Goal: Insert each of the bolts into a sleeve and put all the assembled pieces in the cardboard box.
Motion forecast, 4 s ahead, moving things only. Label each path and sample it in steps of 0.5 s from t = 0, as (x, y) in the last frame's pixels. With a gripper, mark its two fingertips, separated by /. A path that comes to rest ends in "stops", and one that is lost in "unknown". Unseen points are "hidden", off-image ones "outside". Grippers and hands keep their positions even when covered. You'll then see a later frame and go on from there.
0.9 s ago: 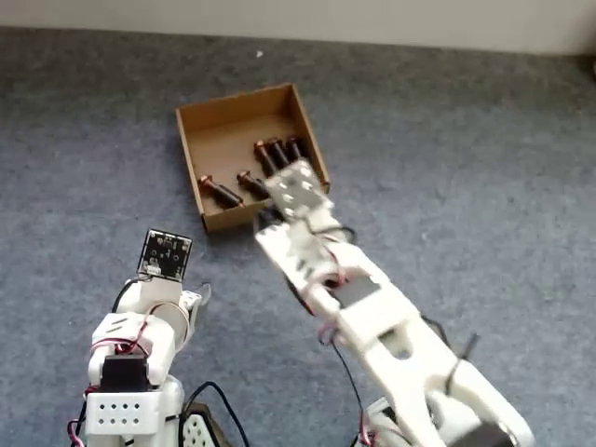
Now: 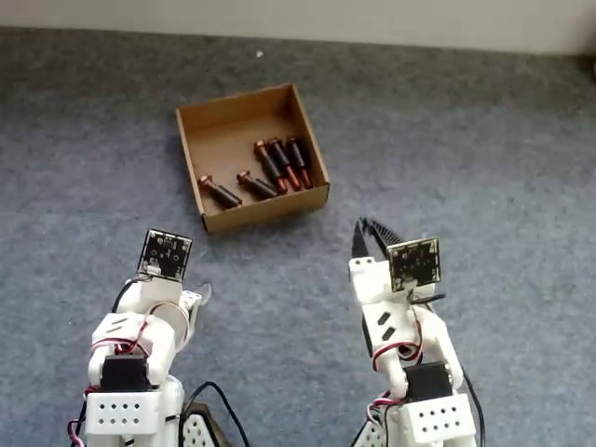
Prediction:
left gripper: (168, 291)/(208, 286) (178, 291)/(219, 289) (178, 300)/(220, 298) (179, 311)/(220, 310) (179, 317)/(219, 316) (179, 317)/(219, 316) (179, 317)/(215, 316) (179, 317)/(202, 316) (179, 317)/(190, 317)
right gripper: (359, 221)/(365, 219) (358, 287)/(363, 286) (361, 313)/(366, 311) (362, 324)/(368, 322) stops

